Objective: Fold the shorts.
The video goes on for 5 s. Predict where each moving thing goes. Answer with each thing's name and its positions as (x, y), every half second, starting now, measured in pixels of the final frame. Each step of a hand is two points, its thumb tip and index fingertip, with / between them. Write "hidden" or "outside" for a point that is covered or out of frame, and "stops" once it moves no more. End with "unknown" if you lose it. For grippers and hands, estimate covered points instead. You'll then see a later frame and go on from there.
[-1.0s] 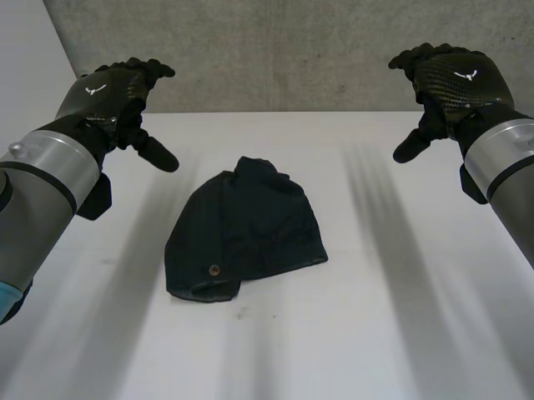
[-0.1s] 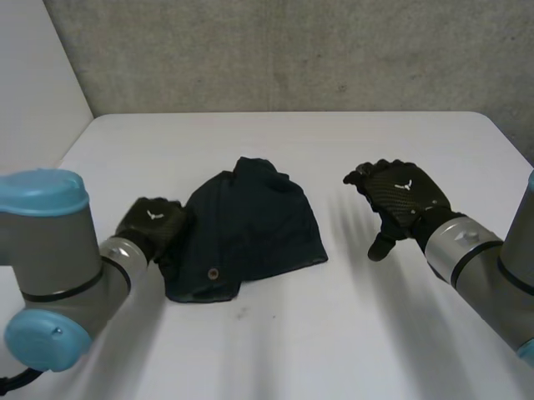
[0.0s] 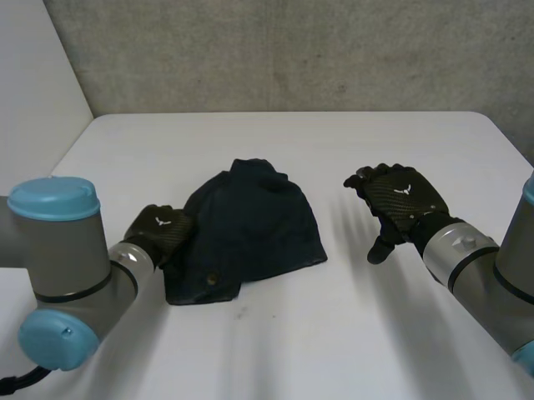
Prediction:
dark navy shorts: (243, 233) (269, 225) (343, 237) (316, 238) (317, 228) (316, 212) (290, 213) (271, 166) (269, 201) (270, 265) (268, 270)
left robot hand: (176, 267)/(198, 231) (258, 230)/(273, 201) (330, 219)/(355, 181) (199, 245)/(217, 189) (216, 232)/(234, 197) (213, 193)/(223, 180) (189, 196)/(198, 178) (172, 164)/(183, 143) (162, 253)/(176, 226) (175, 267)/(194, 218) (196, 229)/(210, 205)
right robot hand: (371, 261)/(345, 184) (419, 233)/(406, 159) (442, 218)/(435, 142) (374, 328)/(353, 255) (376, 290)/(362, 257) (409, 189)/(398, 169) (402, 176)/(390, 161) (392, 155)/(380, 138) (394, 229)/(377, 205) (401, 308)/(380, 278) (399, 306)/(378, 274)

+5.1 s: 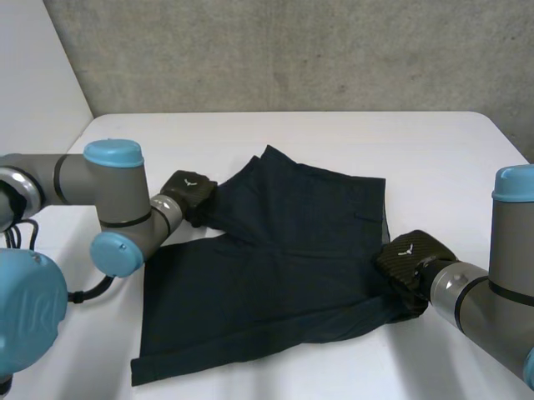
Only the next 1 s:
left robot hand: (200, 224)/(212, 208) (187, 223)/(200, 201) (189, 211)/(205, 182)

